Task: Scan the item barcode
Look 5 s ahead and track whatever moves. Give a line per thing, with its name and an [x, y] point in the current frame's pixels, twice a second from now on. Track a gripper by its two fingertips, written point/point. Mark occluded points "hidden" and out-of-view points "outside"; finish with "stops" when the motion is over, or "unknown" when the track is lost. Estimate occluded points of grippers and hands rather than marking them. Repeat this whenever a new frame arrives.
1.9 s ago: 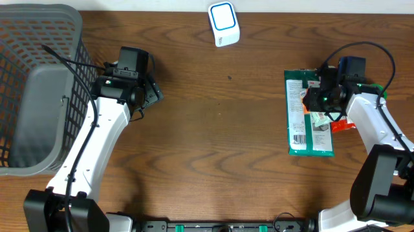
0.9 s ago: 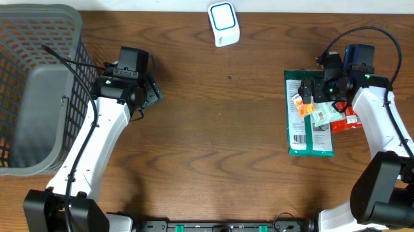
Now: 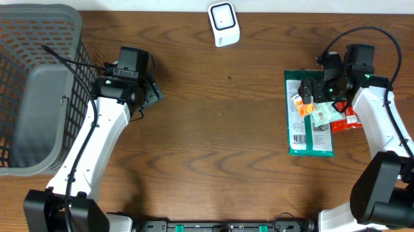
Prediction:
robot's left gripper: [126, 105]/[153, 91] [126, 105]/[153, 91] [126, 105]/[153, 91] [126, 105]/[153, 91] [126, 105]/[153, 91] [126, 105]/[153, 91] [126, 105]/[153, 91] [126, 105]/[153, 91] [126, 105]/[153, 91] [126, 105]/[153, 91] [111, 95]/[141, 78]
robot's right gripper: [300, 91]/[329, 87] [307, 81]/[339, 76] [336, 74]/[383, 66] [332, 118]/[385, 108] [318, 131]/[368, 124] [321, 122]/[361, 123] [307, 130]/[340, 133] [303, 131]/[338, 132] stops

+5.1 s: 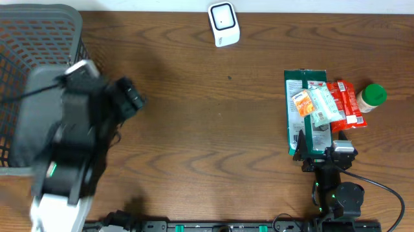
robot's left gripper: [103, 96]/[134, 79] [61, 158]/[95, 142] [64, 197]/[96, 186] [53, 149]/[84, 146] [74, 130]/[102, 133] [100, 128]/[128, 126] [119, 130]/[151, 135] [121, 133]/[153, 138] stops

